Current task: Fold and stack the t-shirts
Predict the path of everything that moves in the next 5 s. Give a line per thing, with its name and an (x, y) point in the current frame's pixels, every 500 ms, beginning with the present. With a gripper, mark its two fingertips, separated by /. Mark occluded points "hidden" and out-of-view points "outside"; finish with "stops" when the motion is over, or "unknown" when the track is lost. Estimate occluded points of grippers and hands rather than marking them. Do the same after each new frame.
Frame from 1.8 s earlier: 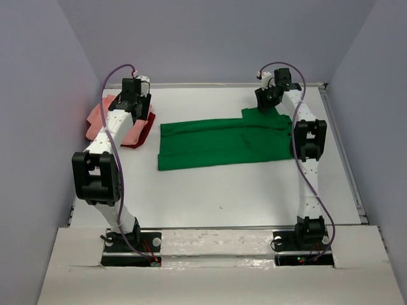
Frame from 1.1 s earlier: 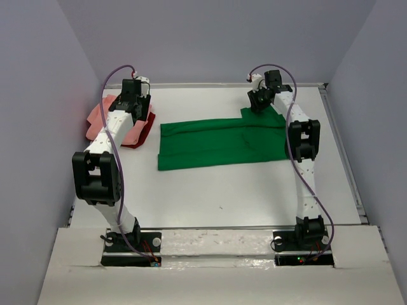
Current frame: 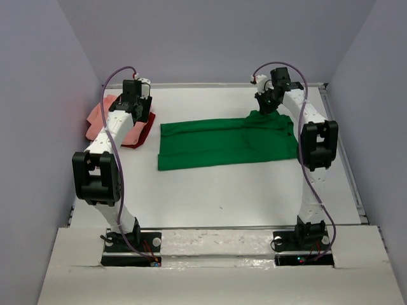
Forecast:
green t-shirt: (231, 141) (230, 142) (230, 142) (230, 142) (230, 143) (230, 143) (230, 143) (227, 147) (225, 152) stops
robot's left gripper: (129, 114)/(142, 117) (131, 114)/(144, 117) (132, 114)/(146, 117) (133, 113)/(146, 116) (135, 113)/(148, 117) (137, 114)/(150, 117) (137, 114)/(150, 117) (139, 114)/(152, 118) stops
robot's right gripper: (260, 113)/(260, 113) (257, 124)/(257, 124) (260, 131)/(260, 131) (257, 136)/(257, 136) (254, 150)/(264, 142) (259, 133)/(259, 133) (255, 137)/(255, 137) (251, 156)/(251, 156) (248, 161)/(248, 161) (252, 145)/(252, 145) (259, 142)/(259, 142)

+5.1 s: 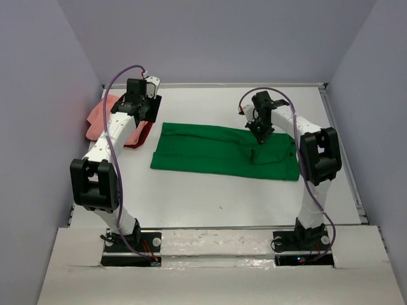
robot's right gripper: (259, 144)/(259, 144) (252, 154)/(252, 154) (244, 168)/(244, 168) (249, 152)/(249, 152) (252, 157)/(252, 157) (255, 159)/(255, 159) (260, 160)/(260, 160) (262, 162)/(262, 162) (255, 154)/(255, 154) (256, 159)/(256, 159) (260, 164)/(260, 164)

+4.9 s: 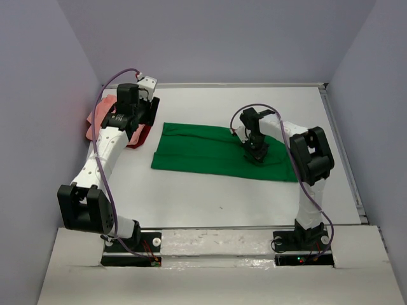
green t-shirt: (225, 153) (226, 154) (226, 154) (226, 154) (227, 155) (228, 155) (228, 155) (229, 154) (233, 148) (233, 141) (231, 137)
robot's left gripper: (136, 110)/(152, 115) (137, 110)/(153, 115) (138, 111)/(154, 116) (138, 111)/(154, 117) (138, 111)/(154, 117) (138, 112)/(154, 117) (138, 112)/(154, 117) (141, 113)/(156, 119) (142, 115)/(158, 120) (148, 120)/(162, 126) (154, 120)/(168, 127)
robot's right gripper: (259, 163)/(259, 163) (264, 167)/(264, 167) (262, 178)/(262, 178) (259, 166)/(259, 166) (273, 167)/(273, 167) (273, 174)/(273, 174) (276, 158)/(276, 158) (279, 161)/(279, 161) (285, 151)/(285, 151) (279, 128)/(279, 128) (279, 119)/(280, 118)

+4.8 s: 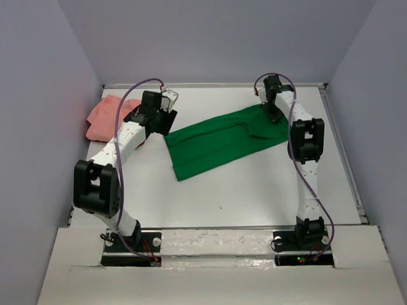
robot's left gripper: (153, 122)/(166, 129) (164, 123)/(171, 128) (173, 131)/(175, 133) (169, 133)/(173, 135) (169, 135)/(173, 138) (171, 138)/(172, 138) (171, 137)/(171, 137) (171, 138)/(171, 138) (173, 144)/(173, 144) (173, 152)/(176, 154) (172, 153)/(174, 154)
robot's right gripper: (277, 122)/(277, 122) (293, 108)/(295, 108) (288, 151)/(288, 151) stops

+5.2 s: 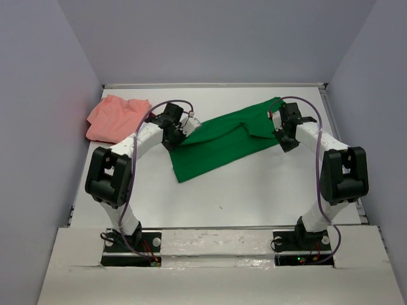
robot's left gripper: (173, 148)/(173, 148) (176, 142)/(176, 142) (173, 150)/(173, 150) (176, 153)/(176, 153) (177, 151)/(179, 154) (167, 150)/(169, 152) (166, 143)/(168, 145) (168, 140)/(170, 142) (168, 143)/(171, 145) (170, 144)/(171, 146) (172, 144)/(172, 144)

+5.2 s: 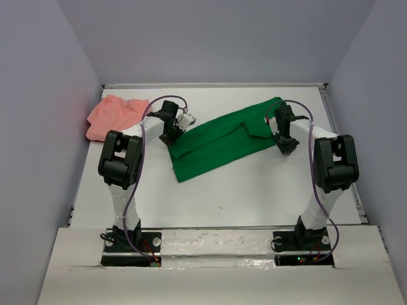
robot's left gripper: (171, 145)/(171, 145) (170, 146)/(170, 146) (170, 143)/(170, 143) (169, 143)/(169, 143) (168, 141)/(168, 141) (166, 139)/(166, 139) (163, 138)/(163, 138) (157, 128)/(165, 136) (135, 99)/(155, 109) (136, 106)/(159, 113) (141, 114)/(158, 120)
robot's right gripper: (289, 154)/(289, 154) (289, 154)/(289, 154) (289, 154)/(289, 154) (289, 154)/(289, 154) (288, 154)/(288, 154) (288, 155)/(288, 155) (288, 155)/(288, 155) (288, 155)/(288, 155) (301, 133)/(302, 133) (299, 138)/(323, 131) (306, 133)/(306, 133)

